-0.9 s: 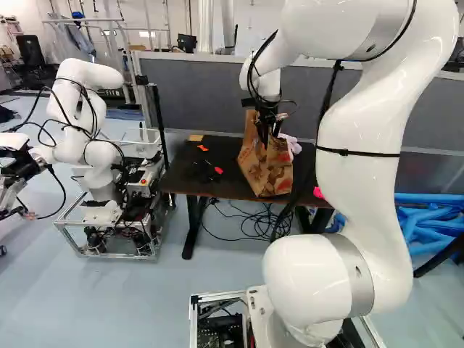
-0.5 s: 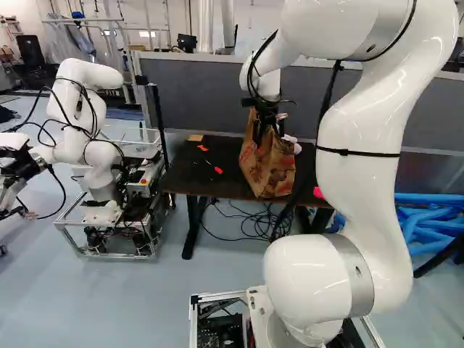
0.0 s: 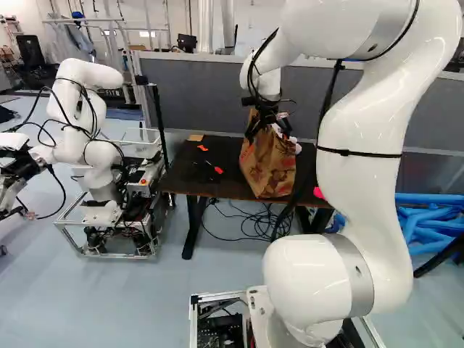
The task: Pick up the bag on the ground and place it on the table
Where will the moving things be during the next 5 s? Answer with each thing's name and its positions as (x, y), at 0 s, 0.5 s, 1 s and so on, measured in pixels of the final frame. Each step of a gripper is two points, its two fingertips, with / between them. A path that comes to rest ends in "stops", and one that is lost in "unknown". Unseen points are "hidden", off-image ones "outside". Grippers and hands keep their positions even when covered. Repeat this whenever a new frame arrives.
brown paper bag: (268, 161) (268, 161) (268, 161) (268, 161) (268, 161) (268, 161) (267, 159) (262, 151) (259, 144) (256, 138) (255, 136)
robot's right gripper: (254, 151)/(282, 146) (255, 144)/(284, 139) (257, 139)/(288, 134) (262, 135)/(295, 129) (267, 131)/(303, 125) stops

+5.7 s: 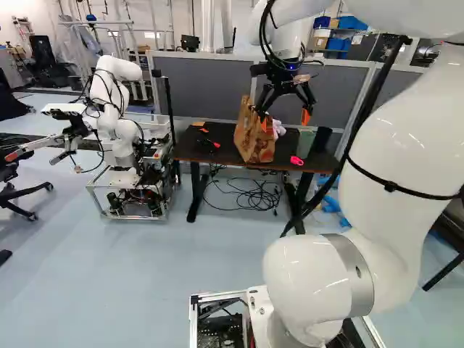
robot's right gripper: (266, 131)/(302, 126) (263, 134)/(299, 129) (259, 138)/(293, 134) (253, 143)/(285, 139) (247, 148)/(278, 144) (242, 151)/(272, 148) (239, 153)/(269, 151) (238, 154)/(268, 153) (239, 155)/(269, 154) stops

